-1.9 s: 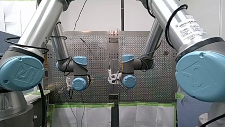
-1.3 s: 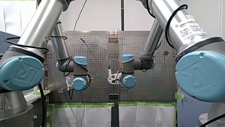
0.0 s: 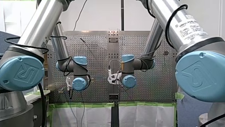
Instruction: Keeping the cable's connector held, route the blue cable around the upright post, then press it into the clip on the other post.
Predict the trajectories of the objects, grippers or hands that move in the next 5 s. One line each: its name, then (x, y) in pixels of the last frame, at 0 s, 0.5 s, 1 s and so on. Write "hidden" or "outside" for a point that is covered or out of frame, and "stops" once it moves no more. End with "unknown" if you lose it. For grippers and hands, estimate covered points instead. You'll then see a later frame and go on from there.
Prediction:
blue cable: (83, 102) (83, 102) (83, 102) (83, 102) (83, 102) (83, 102) (82, 102) (80, 102) (78, 102) (76, 101) (77, 95)
robot's left gripper: (88, 77) (88, 77) (88, 77) (88, 77) (88, 77) (88, 77) (88, 77) (87, 80) (84, 83) (85, 80) (84, 74)
robot's right gripper: (121, 75) (121, 75) (121, 75) (121, 75) (121, 75) (121, 75) (120, 84) (120, 86) (120, 86) (122, 84) (120, 76)

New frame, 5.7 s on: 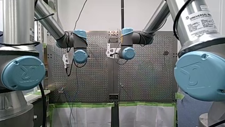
blue cable: (77, 86) (77, 80) (74, 73) (68, 70) (64, 68) (63, 70) (62, 71) (63, 72) (65, 74) (69, 78) (75, 82)
robot's left gripper: (84, 58) (82, 42) (79, 34) (75, 29) (73, 27) (71, 32) (75, 41) (76, 46) (76, 46) (78, 48) (79, 51)
robot's right gripper: (117, 53) (113, 52) (110, 45) (108, 37) (107, 26) (106, 26) (106, 31) (106, 38) (105, 50) (107, 57) (108, 64)

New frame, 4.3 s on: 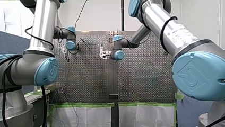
blue cable: (67, 76) (71, 80) (80, 84) (82, 84) (83, 84) (85, 82) (87, 80) (88, 79) (89, 79) (89, 78) (89, 76)
robot's left gripper: (78, 47) (79, 51) stops
robot's right gripper: (107, 55) (108, 61) (109, 68) (109, 80) (110, 92) (114, 104) (119, 114) (121, 116) (125, 117) (127, 109) (129, 100)

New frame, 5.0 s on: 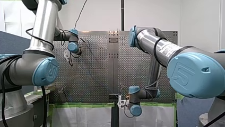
blue cable: (89, 76) (89, 74) (89, 73) (89, 73) (89, 73) (89, 73) (89, 72) (88, 72) stops
robot's left gripper: (80, 52) (80, 52) (81, 53) (81, 53) (81, 54) (79, 55) (77, 54) (74, 53) (75, 52) (75, 48) (76, 40)
robot's right gripper: (129, 100) (132, 95) (135, 94) (136, 98) stops

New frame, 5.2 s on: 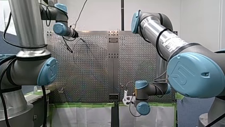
robot's left gripper: (77, 34) (75, 32) (72, 32) (75, 40) (78, 32) (81, 33) (82, 35) (82, 35) (78, 36) (75, 36) (78, 37)

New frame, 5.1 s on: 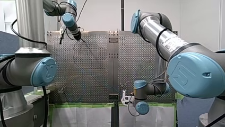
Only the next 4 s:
robot's left gripper: (80, 37) (88, 35) (93, 41) (94, 47) (92, 50) (91, 54) (89, 59) (90, 64) (89, 68)

